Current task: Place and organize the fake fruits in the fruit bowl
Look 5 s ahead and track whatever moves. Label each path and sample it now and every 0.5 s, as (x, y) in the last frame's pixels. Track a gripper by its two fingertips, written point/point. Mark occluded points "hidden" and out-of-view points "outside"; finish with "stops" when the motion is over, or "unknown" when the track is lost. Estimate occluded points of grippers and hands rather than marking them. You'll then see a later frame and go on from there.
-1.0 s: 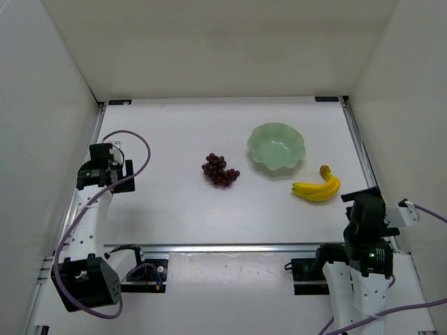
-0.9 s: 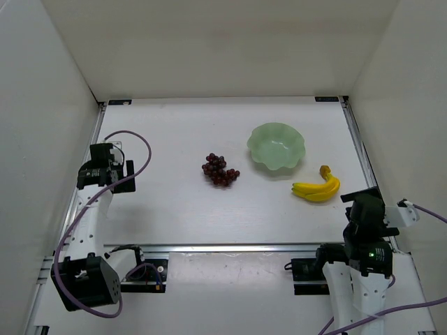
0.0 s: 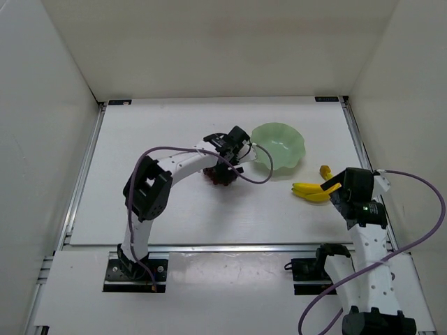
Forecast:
dark red grape bunch: (219, 171) hidden hidden hidden hidden (275, 156) stops
yellow banana bunch: (318, 187) (318, 187) (318, 187) (318, 187) (318, 187) (315, 184) (312, 180) (308, 187) (308, 186) (312, 163) (288, 130)
robot's left gripper: (212, 152)/(218, 173) (219, 170)/(215, 191) (219, 167)/(219, 173) (223, 147)/(223, 150) (253, 113)/(255, 117) (267, 126)/(276, 147) (222, 110)/(237, 130) (190, 113)/(207, 131) (185, 119)/(202, 136) (170, 117)/(188, 132) (146, 125)/(166, 138)
robot's right gripper: (328, 186)/(344, 208) (326, 190)/(343, 210) (327, 189)/(344, 209) (327, 188)/(344, 208) (324, 189)/(341, 209) (321, 189)/(337, 208) (320, 181)/(335, 200) (320, 168)/(335, 187) (311, 186)/(319, 195) (322, 161)/(332, 169) (286, 122)/(297, 122)

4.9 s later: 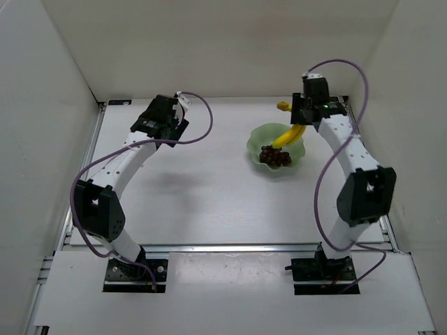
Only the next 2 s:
yellow banana bunch: (291, 128) (280, 136) (277, 139) stops
robot's left gripper: (148, 123)/(168, 136) (140, 127)/(161, 139) (132, 130)/(154, 140) (91, 168)/(115, 163) (95, 172)/(118, 166)
robot's right gripper: (295, 119)/(307, 119) (275, 132)/(294, 131) (297, 117)/(321, 123) (328, 175)/(341, 195) (329, 168)/(342, 188)

